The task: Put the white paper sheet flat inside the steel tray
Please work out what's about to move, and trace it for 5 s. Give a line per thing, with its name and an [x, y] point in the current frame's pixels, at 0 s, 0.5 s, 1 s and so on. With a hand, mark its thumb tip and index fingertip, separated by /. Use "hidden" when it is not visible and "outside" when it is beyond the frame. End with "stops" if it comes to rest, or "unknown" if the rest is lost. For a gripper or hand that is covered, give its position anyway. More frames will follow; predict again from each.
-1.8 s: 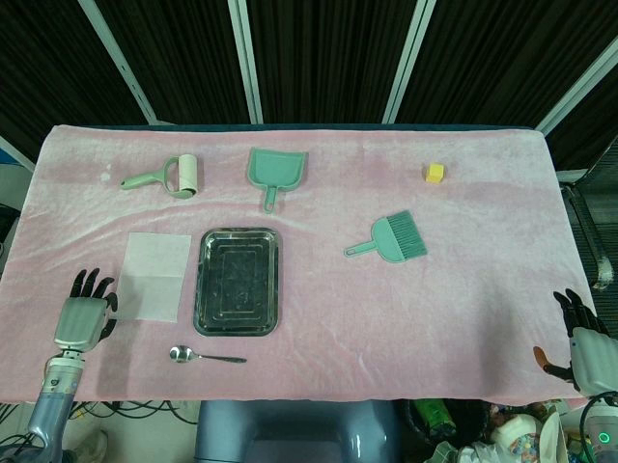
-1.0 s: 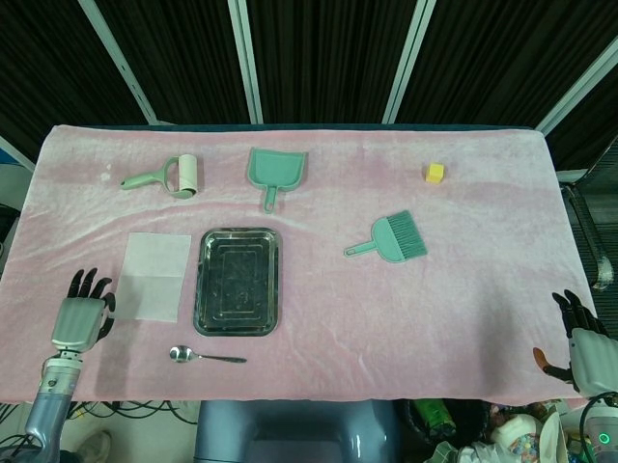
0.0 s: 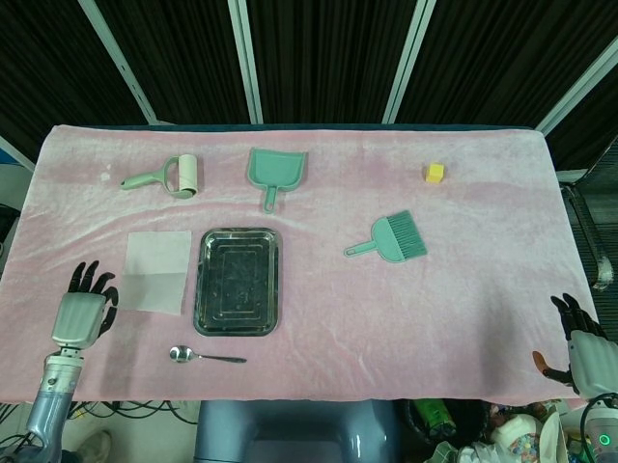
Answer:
white paper sheet: [154, 272] [168, 264] [212, 267] [242, 281] [249, 286] [253, 285] [242, 284] [245, 277] [248, 276] [250, 279] [251, 280]
left robot hand: [114, 307]/[115, 305] [131, 266]/[132, 263] [169, 275]/[170, 272] [196, 297]/[198, 294] [203, 304]/[205, 301] [205, 309]/[207, 305] [197, 307]/[198, 304] [206, 308]/[207, 304] [210, 308]/[210, 304] [215, 320]/[216, 291] [218, 318]/[225, 270]

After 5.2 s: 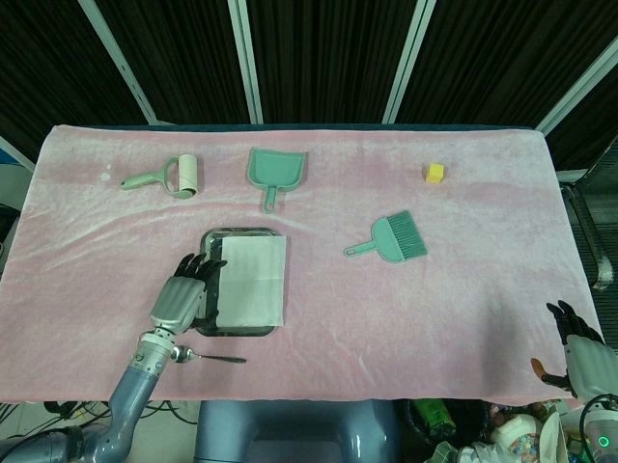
left robot hand: [218, 313]/[227, 261] [238, 297]/[256, 268] [244, 299]/[262, 273] [239, 301]/[255, 276] [235, 303]/[250, 278] [230, 302]/[247, 278] [227, 301]/[245, 279] stops

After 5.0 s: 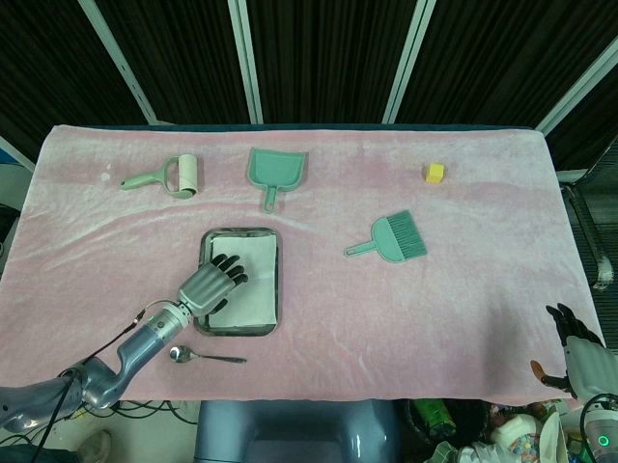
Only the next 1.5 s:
left robot hand: [226, 300]/[247, 280] [226, 297]/[248, 272] [171, 293]/[187, 256] [99, 310]/[100, 264]
right robot hand: [532, 361]/[547, 307] [532, 361]/[547, 307] [534, 356]/[547, 301] [525, 347]/[530, 290]

